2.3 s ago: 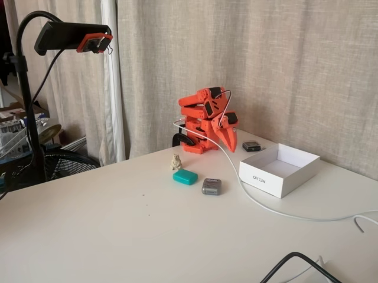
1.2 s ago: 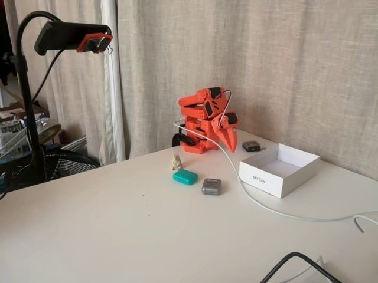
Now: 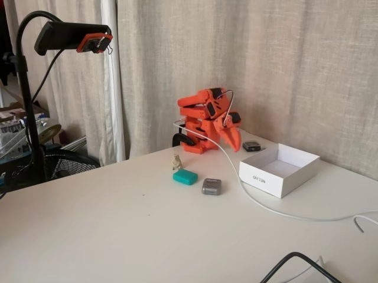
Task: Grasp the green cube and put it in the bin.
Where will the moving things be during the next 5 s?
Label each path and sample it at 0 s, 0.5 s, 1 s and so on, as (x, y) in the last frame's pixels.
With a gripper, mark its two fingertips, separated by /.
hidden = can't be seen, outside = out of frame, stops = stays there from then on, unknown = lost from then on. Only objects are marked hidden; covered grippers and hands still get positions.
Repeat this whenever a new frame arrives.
gripper: (237, 153)/(237, 153) (251, 109)/(267, 90) (237, 81)/(252, 57) (206, 134)/(211, 139) (179, 157)/(170, 174) (181, 159)/(174, 179) (183, 166)/(177, 184) (187, 170)/(183, 190) (186, 172)/(182, 191) (184, 176)/(180, 196) (183, 178)/(182, 188)

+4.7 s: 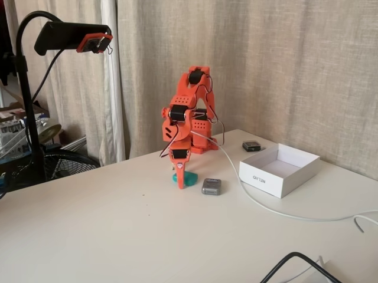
teal green plastic case: (185, 178) (185, 178) (181, 183) (206, 169) (239, 149) (262, 139) (267, 143) (262, 155) (264, 165) (267, 175) (267, 175)
gray dental floss case: (211, 186) (211, 186) (211, 186) (217, 188) stops
gripper: (184, 177)/(180, 195) (183, 178)/(181, 188) (178, 185)/(176, 193) (203, 179)/(203, 179) (245, 147)/(246, 146) (277, 132)/(278, 131) (273, 138)/(296, 125) (266, 148)/(296, 136) (264, 160)/(295, 153) (264, 152)/(295, 143) (263, 127)/(288, 106)

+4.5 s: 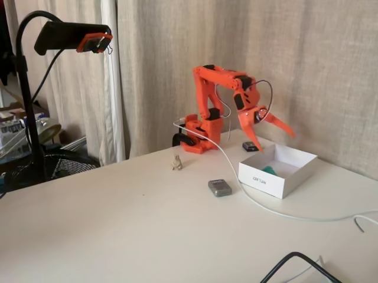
gripper: (264, 152)/(295, 143) (263, 127)/(288, 106) (250, 122)/(264, 106) (241, 134)/(241, 134) (238, 151)/(238, 151) stops

